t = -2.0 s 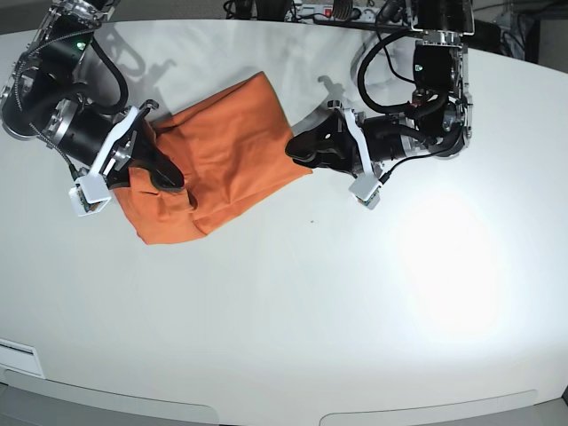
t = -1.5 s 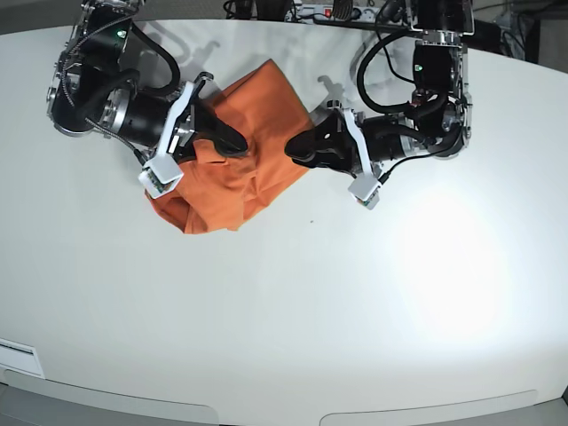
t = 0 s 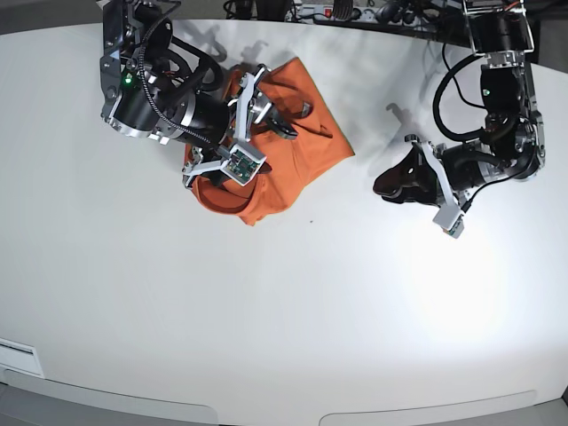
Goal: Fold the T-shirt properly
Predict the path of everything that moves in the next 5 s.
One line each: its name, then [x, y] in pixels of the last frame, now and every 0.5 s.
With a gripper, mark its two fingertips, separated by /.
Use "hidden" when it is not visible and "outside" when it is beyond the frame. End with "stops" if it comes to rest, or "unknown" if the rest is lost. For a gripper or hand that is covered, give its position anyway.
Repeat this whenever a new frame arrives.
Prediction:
orange T-shirt: [265, 143] [265, 143] [266, 141] [270, 143] [274, 144] [274, 145] stops
robot's right gripper: [300, 134]/[277, 166] [285, 144]/[282, 148] [327, 164]/[324, 167] [352, 174]/[349, 177] [394, 111]/[379, 147] [303, 73]/[288, 102] [256, 92]/[234, 117] [282, 81]/[261, 107] [271, 89]/[262, 99] [283, 102]/[281, 105] [315, 82]/[313, 85]

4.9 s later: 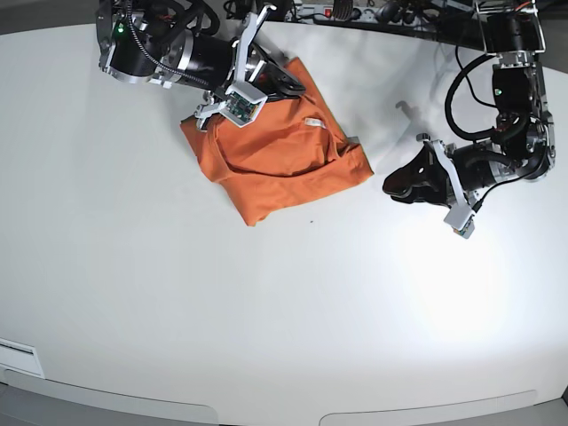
orange T-shirt: [276, 143] [283, 135] [290, 128] [296, 121] [296, 119] [277, 118] [241, 148] [236, 158] stops
robot's left gripper: [396, 201]/[389, 194] [396, 204]/[389, 197] [396, 204]/[389, 197] [368, 177]/[368, 176] [325, 107]/[324, 106] [316, 116]/[316, 115] [250, 190]/[250, 190] [284, 263]/[284, 262] [323, 184]/[322, 184] [332, 155]/[332, 155] [323, 168]/[323, 167]
robot's right gripper: [309, 88]/[307, 91] [336, 57]/[335, 60] [391, 64]/[375, 110] [294, 175]/[293, 176] [276, 204]/[275, 205] [248, 155]/[247, 156] [215, 121]/[214, 122] [183, 149]/[182, 150] [203, 133]/[202, 135] stops

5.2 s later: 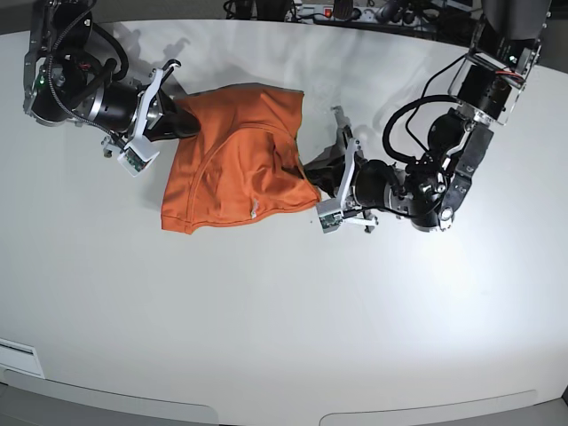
robot's left gripper: [311, 177]/[311, 176] [314, 258]/[314, 258] [313, 203]/[313, 202] [304, 190]/[303, 189] [306, 211]/[305, 210] [330, 229]/[330, 228] [323, 194]/[322, 193] [369, 212]/[369, 211] [399, 126]/[399, 126] outside outside
robot's right gripper: [202, 130]/[201, 132] [202, 130]/[201, 131] [206, 122]/[205, 123] [208, 119]/[207, 120] [195, 120]/[194, 120] [190, 118]/[189, 119] [203, 142]/[202, 143] [133, 158]/[132, 159] [71, 86]/[70, 87] [68, 1]/[67, 1] outside

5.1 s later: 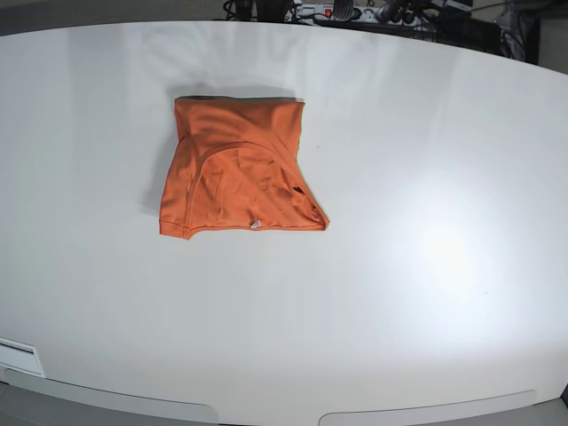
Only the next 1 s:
robot's left gripper: outside outside [346, 19]/[345, 19]
robot's right gripper: outside outside [207, 5]/[206, 5]

